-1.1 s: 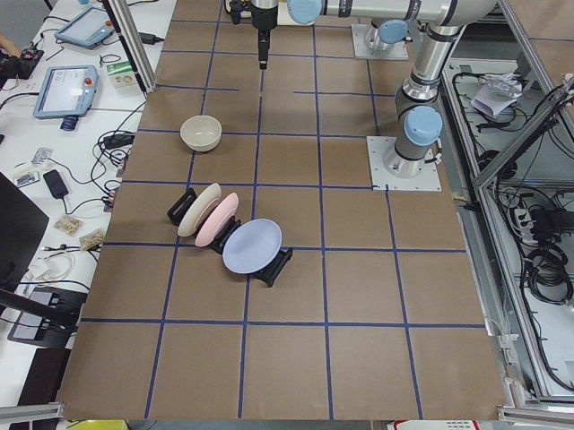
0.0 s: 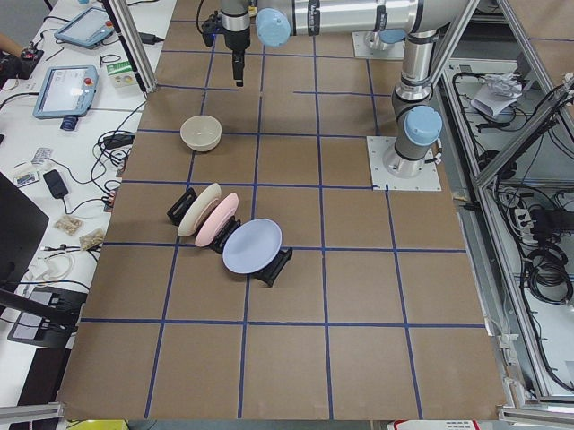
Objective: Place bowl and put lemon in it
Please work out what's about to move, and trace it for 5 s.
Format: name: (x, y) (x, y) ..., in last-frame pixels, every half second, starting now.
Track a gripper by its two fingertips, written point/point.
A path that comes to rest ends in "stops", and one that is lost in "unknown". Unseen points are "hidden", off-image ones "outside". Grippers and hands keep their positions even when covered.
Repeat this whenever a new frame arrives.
cream bowl: (201, 133) (201, 133) (201, 133) (201, 133) (201, 133) (203, 128) (210, 112) (232, 92) (255, 73) (257, 79) (258, 81)
robot's left gripper: (242, 86)/(243, 68) (209, 115)/(213, 97) (200, 141)/(203, 122) (199, 154)/(203, 136) (201, 153)/(202, 147) (198, 147)/(198, 147) (211, 127)/(211, 127) (236, 101)/(236, 101) (255, 90)/(255, 90) (256, 94)/(256, 94) (256, 98)/(256, 96)
robot's right gripper: outside outside outside outside outside outside (247, 4)/outside (246, 8)/outside (249, 9)/(251, 3) (251, 2)/outside outside

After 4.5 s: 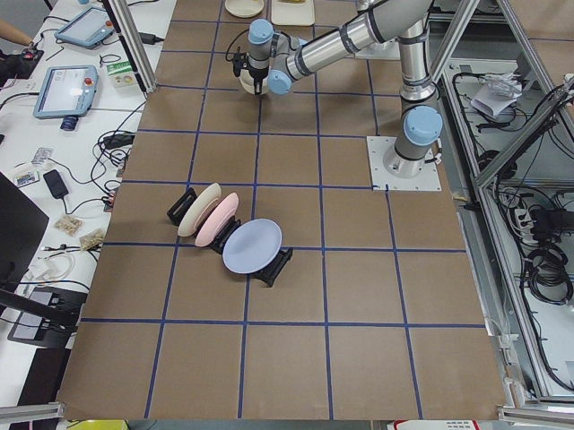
robot's left gripper: (256, 94)/(256, 94) (256, 99)/(256, 95) (249, 97)/(249, 79) (248, 81)/(250, 64) (255, 77)/(257, 59) (259, 75)/(260, 57) stops
robot's right gripper: (252, 1)/outside outside outside outside (251, 14)/(255, 7) (251, 40)/(256, 32) (248, 64)/(251, 55) (250, 81)/(252, 72) (252, 86)/(254, 76) (249, 71)/(252, 58) (247, 27)/(253, 15)

